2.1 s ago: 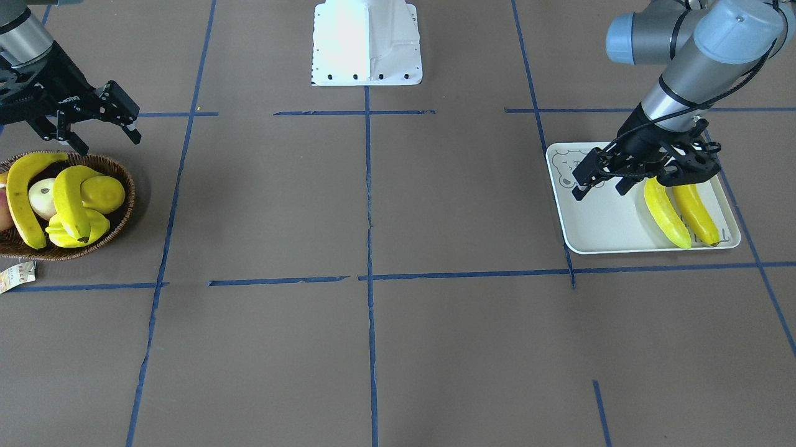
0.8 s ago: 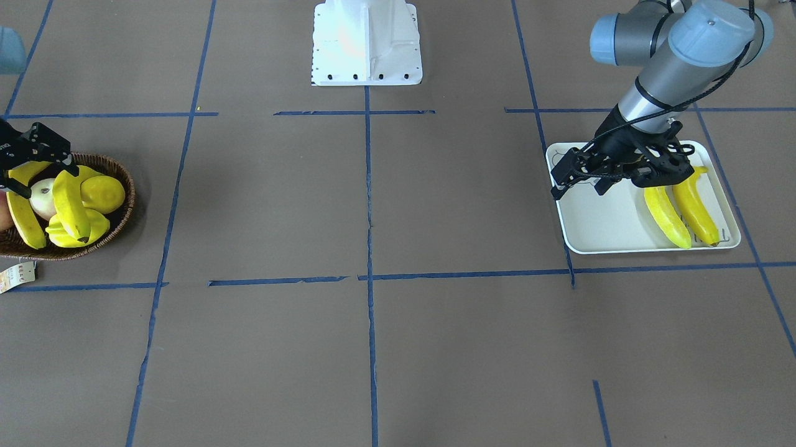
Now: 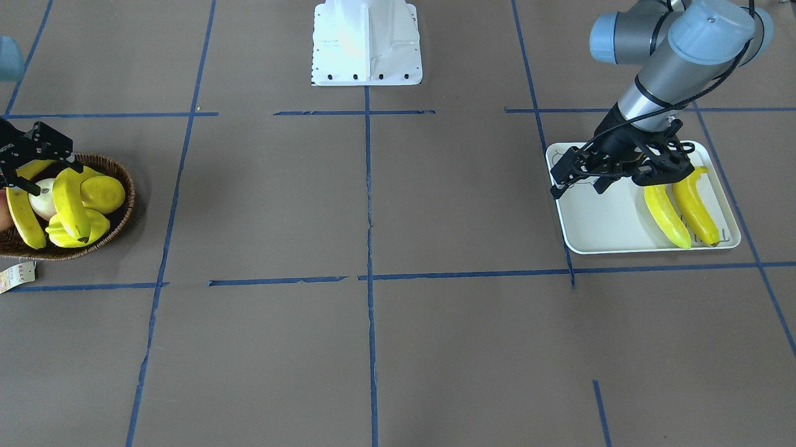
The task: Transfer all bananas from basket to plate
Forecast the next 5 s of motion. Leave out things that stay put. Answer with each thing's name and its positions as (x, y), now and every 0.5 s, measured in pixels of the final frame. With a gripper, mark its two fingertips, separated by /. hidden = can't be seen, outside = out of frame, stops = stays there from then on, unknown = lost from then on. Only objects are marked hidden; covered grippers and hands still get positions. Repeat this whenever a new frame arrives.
yellow banana: (71, 201) (71, 201) (71, 201) (71, 201) (73, 200) (77, 200) (88, 202) (99, 203) (172, 200) (274, 194) (363, 188)
robot's left gripper: (595, 191)/(555, 196) (596, 192)/(556, 197) (596, 193)/(556, 197) (596, 193)/(557, 198) (597, 193)/(557, 198) (597, 193)/(557, 198) (596, 192)/(556, 196) (589, 192)/(549, 195) (555, 189)/(515, 191) (500, 183)/(466, 180) (453, 178)/(419, 169)
robot's right gripper: (81, 171)/(42, 192) (81, 171)/(43, 191) (82, 173)/(48, 191) (87, 172)/(53, 189) (86, 173)/(60, 187) (84, 173)/(68, 182) (68, 161)/(52, 172) (86, 165)/(72, 177) (197, 182)/(182, 193) (307, 176)/(291, 185) (374, 159)/(357, 168)

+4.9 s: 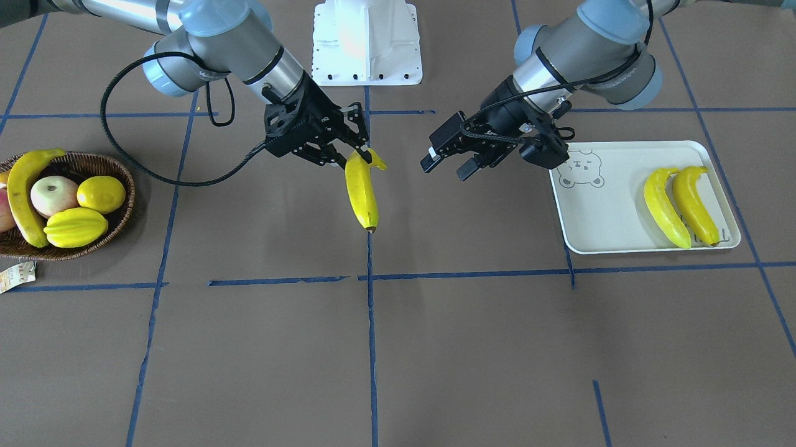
yellow banana: (361, 189) (375, 182) (389, 175) (397, 171) (397, 171) (397, 170) (399, 172) (423, 190) (484, 196) (563, 196) (631, 197)
robot's left gripper: (458, 177)/(425, 169) (440, 181)/(406, 172) (427, 182)/(392, 175) (413, 174)/(379, 166) (405, 170)/(375, 163) (394, 171)/(380, 167) (396, 173)/(383, 169) (416, 190)/(403, 188) (483, 215)/(469, 216) (583, 214)/(570, 217) (634, 201)/(622, 207)
robot's right gripper: (368, 161)/(351, 170) (391, 149)/(374, 158) (400, 142)/(383, 152) (401, 141)/(384, 151) (401, 140)/(384, 150) (401, 141)/(383, 150) (407, 128)/(372, 148) (394, 101)/(352, 126) (349, 82)/(304, 104) (313, 103)/(267, 120) (310, 110)/(264, 126)

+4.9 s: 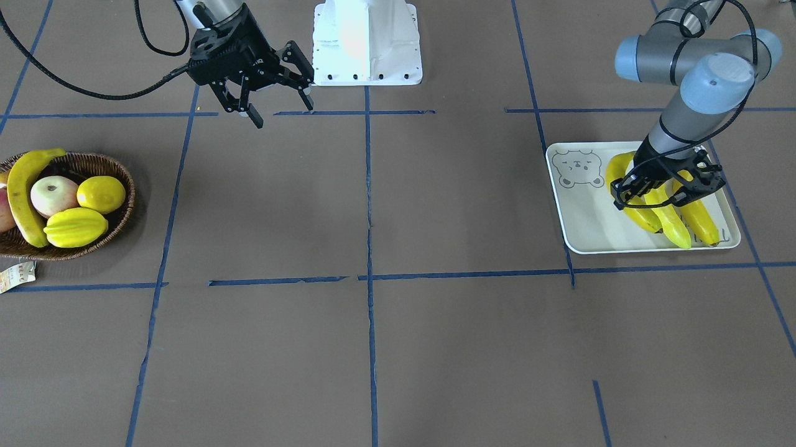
robot's left gripper: (629, 202)/(617, 207) (642, 204)/(630, 210) (652, 196)/(620, 210) (649, 172)/(608, 183) (639, 161)/(593, 169) (631, 164)/(585, 170) stops
robot's right gripper: (310, 109)/(264, 126) (312, 109)/(266, 126) (305, 111)/(258, 127) (248, 128)/(199, 141) (134, 127)/(84, 134) (40, 140)/outside (13, 149)/outside (13, 156)/outside (33, 162)/outside (37, 177)/outside (40, 177)/outside

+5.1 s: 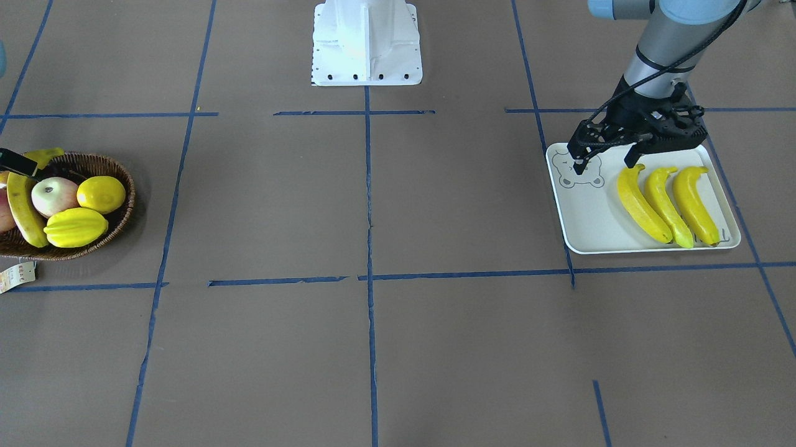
long curved yellow banana: (21, 196) (16, 192) (11, 187) (25, 185) (122, 194) (219, 202) (283, 191) (329, 170) (359, 156) (365, 152) (369, 154)
robot's left gripper: (626, 166)/(579, 171) (626, 166)/(579, 172) (625, 166)/(578, 171) (621, 165)/(575, 170) (598, 163)/(553, 168) (562, 158)/(518, 162) (497, 156)/(460, 161) (442, 152)/(409, 154) (417, 155)/(384, 155) (402, 157)/(367, 156) (391, 161)/(355, 161)
robot's right gripper: (41, 176)/(1, 168) (42, 175)/(13, 169) (39, 168)/(20, 166) (9, 165)/outside (68, 186)/(43, 189) (217, 188)/(191, 192) (294, 168)/(270, 171) (339, 146)/(316, 149) (352, 137)/(330, 140) (359, 132)/(337, 136) (360, 131)/(338, 135)

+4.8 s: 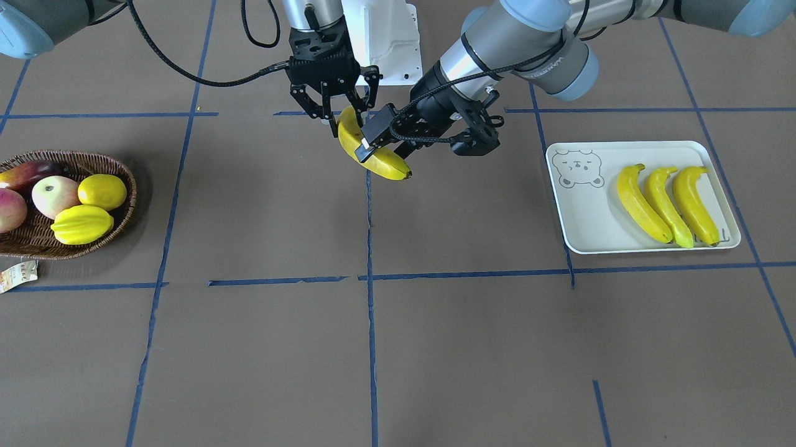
long curved yellow banana: (368, 150) (371, 159) (374, 169) (388, 177) (449, 183) (510, 189) (560, 192) (605, 194) (639, 192) (673, 190) (659, 182)
robot's left gripper: (395, 158)/(360, 158) (384, 164)/(357, 165) (379, 169)/(364, 169) (382, 172)/(369, 173) (418, 183)/(405, 185) (507, 186)/(496, 191) (577, 183)/(566, 185) (613, 188)/(602, 189) (667, 206)/(653, 206) (697, 188)/(678, 190) (655, 169)/(638, 170)
robot's right gripper: (360, 131)/(338, 135) (360, 131)/(338, 135) (361, 130)/(336, 134) (369, 109)/(320, 120) (329, 86)/(277, 100) (290, 98)/(237, 110) (260, 116)/(205, 126) (253, 122)/(197, 132) stops

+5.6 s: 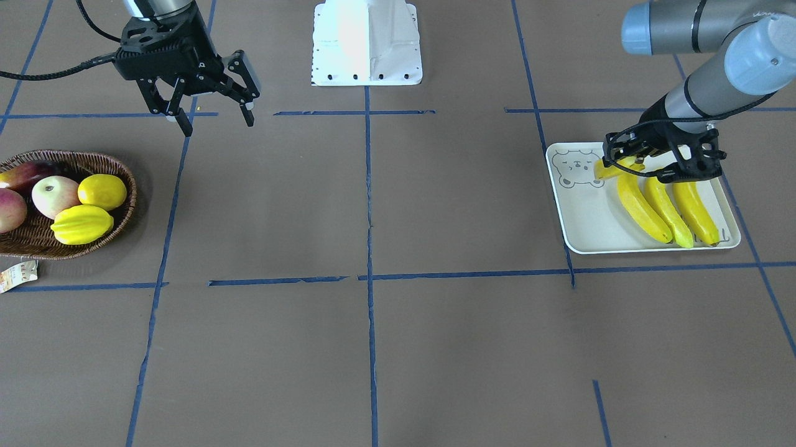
long curved yellow banana: (618, 168) (612, 168) (606, 168) (599, 171) (589, 179) (578, 186) (572, 191) stops
robot's left gripper: (620, 162)/(604, 163) (610, 160)/(595, 162) (607, 161)/(592, 162) (603, 163)/(589, 165) (601, 164)/(587, 166) (617, 165)/(582, 169) (661, 176)/(620, 184) (736, 185)/(693, 193) outside/(794, 186) outside outside
robot's right gripper: (250, 124)/(193, 133) (249, 124)/(193, 133) (249, 125)/(193, 134) (247, 126)/(191, 134) (248, 125)/(192, 134) (251, 123)/(195, 132) (242, 126)/(185, 136) (177, 142)/(114, 152) (41, 172)/outside outside outside

